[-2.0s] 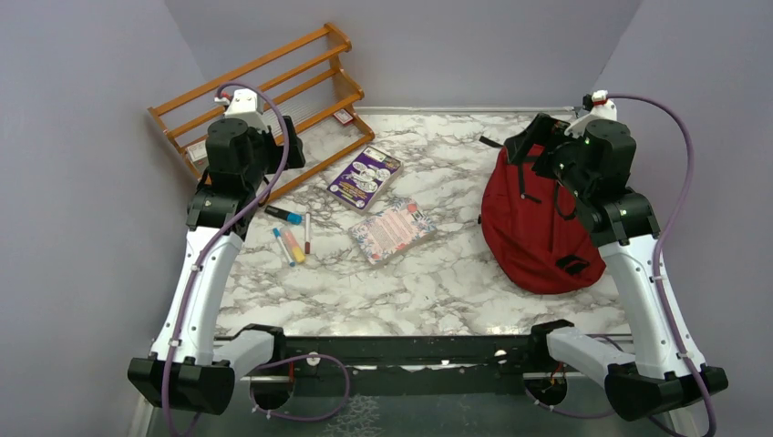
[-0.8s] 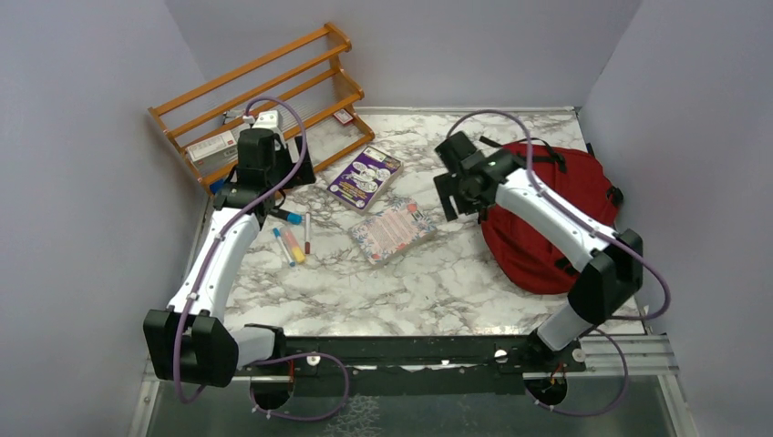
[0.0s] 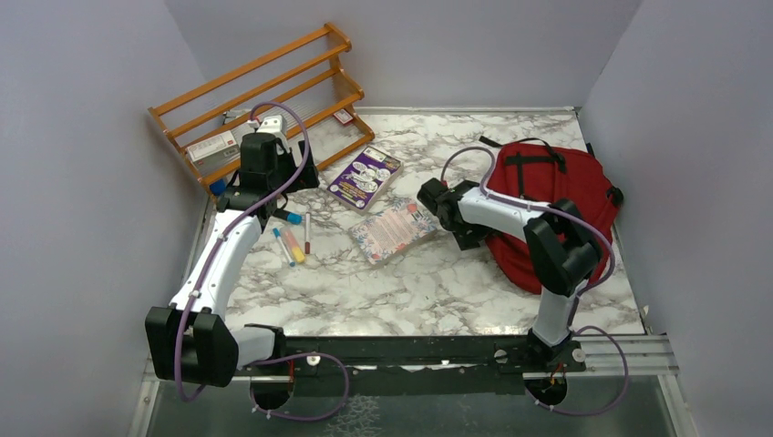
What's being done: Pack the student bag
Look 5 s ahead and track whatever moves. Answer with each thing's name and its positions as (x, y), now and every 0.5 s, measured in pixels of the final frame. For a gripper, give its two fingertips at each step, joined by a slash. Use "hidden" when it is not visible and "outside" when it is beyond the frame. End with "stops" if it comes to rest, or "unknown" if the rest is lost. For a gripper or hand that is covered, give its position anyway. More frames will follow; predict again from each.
red backpack: (550, 215) (522, 195) (495, 175) (439, 144) (475, 191) (478, 192) (478, 192) (480, 192) (484, 192) (487, 192) (499, 176)
robot's left gripper: (283, 175)/(316, 171) (284, 175)/(317, 170) (292, 173)/(324, 169) (295, 172)/(326, 168) (305, 171)/(335, 169) (356, 193)/(384, 197) (390, 207)/(418, 206) (418, 225)/(443, 222) (433, 226)/(444, 227) (441, 226)/(441, 226) (448, 195)/(448, 195)
robot's right gripper: (479, 243)/(498, 233) (493, 223)/(493, 223) (479, 150)/(480, 150) (464, 121)/(465, 121) (498, 208)/(519, 218) (488, 186)/(516, 194) (480, 204)/(508, 210) (465, 180)/(493, 183) (469, 153)/(496, 162) (477, 146)/(487, 153) (511, 135)/(511, 135)

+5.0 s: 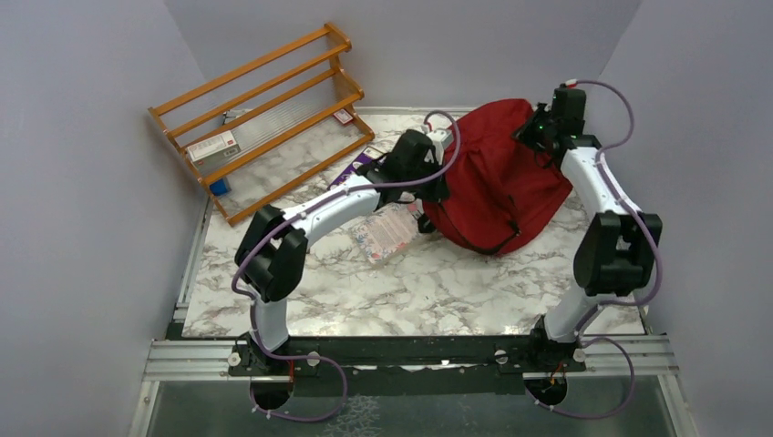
red backpack: (499, 176) (494, 161) (488, 191) (484, 197) (480, 204) stops
robot's left gripper: (448, 194)/(448, 194) (432, 130)/(432, 130) (433, 151)/(433, 151) (398, 158)/(414, 164) (391, 158)/(415, 165) (427, 200)/(446, 206) (431, 206)/(449, 212) (440, 226)/(458, 232) (448, 235)/(463, 239) (451, 237)/(463, 240) (455, 238)/(455, 238)
robot's right gripper: (512, 135)/(512, 135) (546, 153)/(546, 153) (544, 177)/(544, 178) (534, 159)/(554, 170) (477, 197)/(491, 201) (472, 227)/(485, 232) (469, 200)/(484, 205) (474, 208)/(474, 208) stops

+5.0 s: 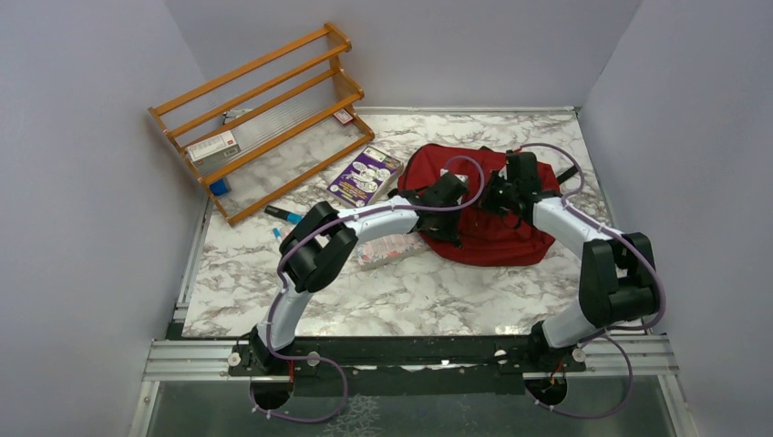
robot's left gripper: (455, 238)/(455, 238) (459, 223)/(459, 223) (452, 224)/(452, 224) (435, 215)/(435, 215) (436, 211)/(436, 211) (433, 209)/(433, 209) (432, 206)/(432, 206) (421, 184)/(421, 184) (398, 161)/(398, 161) stops
robot's right gripper: (473, 204)/(473, 204) (480, 202)/(480, 202) (487, 207)/(487, 208) (487, 211)/(502, 215) (437, 226)/(451, 219) (426, 228)/(440, 219) (431, 224)/(435, 222) (443, 224)/(444, 224) (458, 226)/(459, 226) (462, 226)/(468, 225) (430, 203)/(445, 199)

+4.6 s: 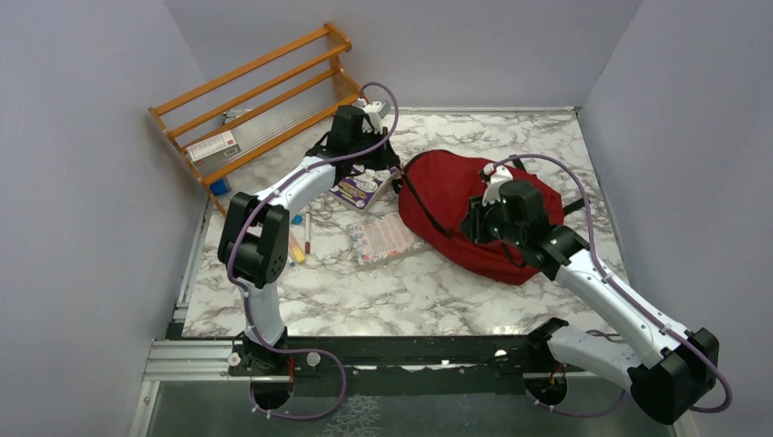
red backpack: (481, 216) (480, 217) (480, 218) (477, 218) (475, 225) (468, 230) (465, 232) (465, 232) (465, 231) (471, 234) (477, 239)
floral pink book: (390, 240) (390, 240) (390, 240) (390, 240) (383, 247) (377, 257) stops
robot's left gripper: (399, 160)/(399, 160) (398, 160)/(398, 160) (398, 161)/(398, 161) (398, 161)/(398, 161) (398, 165)/(398, 165) (399, 166)/(399, 166) (399, 164)/(399, 164) (400, 164)/(400, 164) (400, 161)/(400, 161) (401, 162)/(401, 162) (424, 173)/(424, 173)
robot's right gripper: (459, 225)/(467, 223) (424, 200)/(441, 196) (403, 196)/(420, 192) (404, 195)/(405, 194) (412, 215)/(412, 215) (428, 239)/(428, 239) (421, 215)/(434, 210) (396, 199)/(417, 204) (384, 181)/(407, 186) (395, 191)/(396, 192) (412, 198)/(412, 198)

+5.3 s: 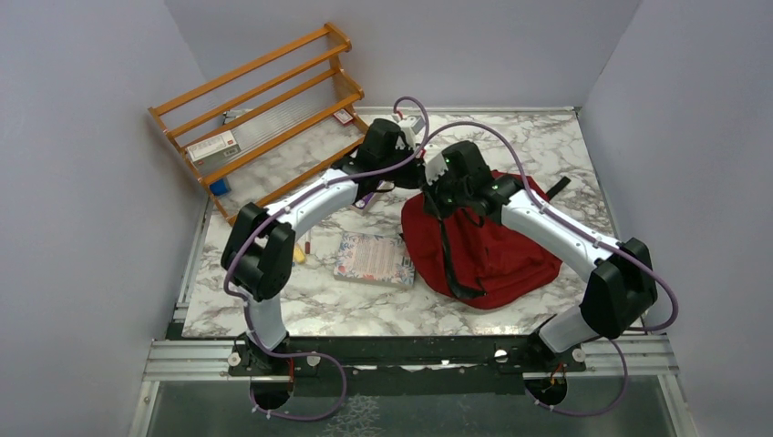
red backpack: (481, 241) (482, 250) (476, 251) (470, 251) (467, 253) (465, 254) (477, 238) (500, 223) (510, 218) stops
robot's left gripper: (433, 182)/(433, 182) (414, 193)/(414, 193) (415, 195)/(415, 195) (413, 199)/(413, 199) (420, 197)/(420, 197) (421, 171)/(423, 171) (389, 146)/(398, 146) (382, 169)/(391, 169) (380, 179)/(389, 179) stops
robot's right gripper: (423, 210)/(424, 209) (426, 236)/(426, 235) (427, 242)/(427, 242) (434, 243)/(434, 242) (438, 243)/(439, 242) (437, 244)/(437, 244) (454, 221)/(455, 220) (448, 203)/(459, 198) (440, 219)/(463, 210) (456, 224)/(470, 220) (451, 222)/(466, 219)

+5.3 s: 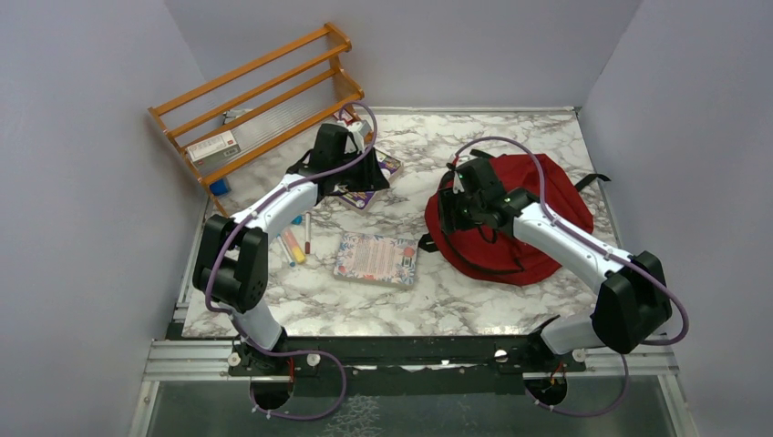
robot's left gripper: (380, 185)/(389, 185) (380, 188)/(389, 187) (397, 195)/(407, 195) (430, 194)/(442, 195) (434, 199)/(438, 200) (432, 208)/(432, 208) (430, 211)/(430, 211) (431, 212)/(431, 212) (430, 211)/(430, 211) (428, 212)/(428, 212) (420, 212)/(420, 212)
robot's right gripper: (440, 226)/(459, 221) (436, 229)/(452, 224) (444, 238)/(460, 233) (461, 228)/(481, 228) (460, 228)/(480, 229) (446, 229)/(467, 229) (434, 226)/(454, 226) (435, 227)/(446, 227) (457, 215)/(457, 215) (504, 182)/(504, 182) (545, 179)/(545, 179)

